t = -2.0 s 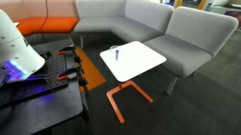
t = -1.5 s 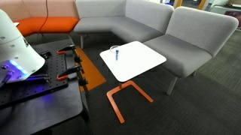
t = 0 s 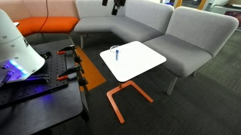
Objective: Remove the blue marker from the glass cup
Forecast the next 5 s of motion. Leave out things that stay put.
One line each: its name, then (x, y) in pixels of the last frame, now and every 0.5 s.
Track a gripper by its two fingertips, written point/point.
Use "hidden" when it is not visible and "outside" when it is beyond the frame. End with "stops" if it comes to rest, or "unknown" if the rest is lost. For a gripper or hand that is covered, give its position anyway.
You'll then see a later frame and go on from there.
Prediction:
gripper: (114, 15)/(105, 6) (115, 32)/(102, 26) (116, 36)/(104, 33) (117, 38)/(104, 35) (120, 44)/(111, 42) (124, 48)/(116, 46) (123, 49)/(118, 48) (124, 47)/(119, 46) (119, 48)/(113, 47) (117, 49)/(111, 48) (120, 51)/(112, 49)

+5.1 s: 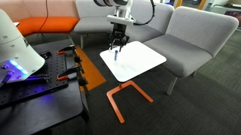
blue marker: (116, 56) (116, 56) (116, 56) (116, 54) (116, 49) (118, 44) (126, 42) (135, 44) (140, 52) (141, 55) (140, 55)
gripper: (120, 51)/(112, 50) (119, 53)/(113, 52) (119, 54)/(113, 54) (119, 54)/(116, 54) (118, 49)/(115, 50) (118, 43)/(115, 43) (127, 41)/(124, 41) (138, 45)/(136, 45) (142, 53)/(140, 54) (144, 55)/(142, 56) (146, 53)/(138, 54)

